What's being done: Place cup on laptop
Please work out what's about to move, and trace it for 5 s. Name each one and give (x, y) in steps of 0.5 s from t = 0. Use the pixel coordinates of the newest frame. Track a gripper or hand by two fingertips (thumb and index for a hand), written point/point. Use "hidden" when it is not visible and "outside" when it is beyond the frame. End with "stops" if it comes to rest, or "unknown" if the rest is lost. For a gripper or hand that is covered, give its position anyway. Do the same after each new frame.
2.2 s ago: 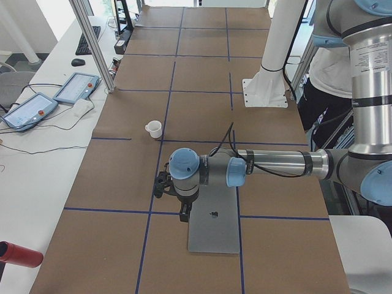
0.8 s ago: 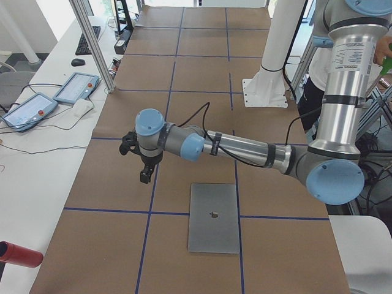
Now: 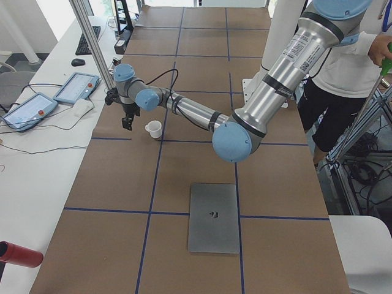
white cup: (154, 129) (154, 129) (154, 129) (156, 129) (159, 130) (159, 132) (153, 138) (146, 145) (159, 171) (176, 196) (188, 206)
black robot gripper: (127, 129)/(129, 126) (136, 129)/(137, 125) (141, 133)/(143, 129) (145, 134)/(146, 130) (148, 134)/(149, 131) (148, 135)/(149, 133) (141, 143)/(141, 141) (133, 150)/(134, 148) (143, 178)/(144, 175) (159, 204)/(160, 201) (173, 216)/(174, 213)
human hand on the right: (389, 54)/(381, 65) (389, 54)/(381, 65) (389, 53)/(381, 64) (389, 54)/(381, 65) (388, 54)/(380, 65) (388, 55)/(379, 66) (387, 56)/(377, 66) (386, 58)/(375, 67) (382, 60)/(372, 68) (380, 57)/(374, 66) (382, 58)/(379, 68)

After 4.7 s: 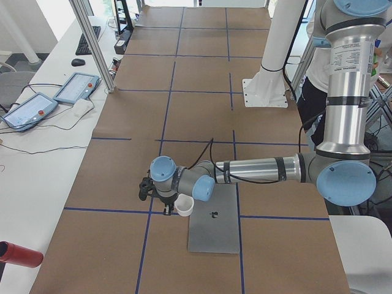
white cup: (184, 205) (193, 207) (202, 208) (208, 209) (210, 210) stops
black robot gripper: (167, 215)/(168, 212) (178, 217)/(179, 214) (190, 220)/(190, 217) (197, 222)/(198, 218) (200, 223)/(201, 218) (196, 223)/(197, 217) (189, 223)/(191, 216) (183, 223)/(185, 215) (181, 226)/(183, 217) (180, 230)/(182, 221) (180, 231)/(182, 222)
human hand on the right: (380, 54)/(376, 64) (383, 63)/(381, 72) (387, 71)/(387, 79) (388, 76)/(390, 83) outside outside outside outside outside outside outside
human hand on the left: outside outside outside outside outside outside outside (317, 105)/(314, 108) (316, 104)/(312, 106) (317, 101)/(312, 103) (332, 89)/(327, 97)

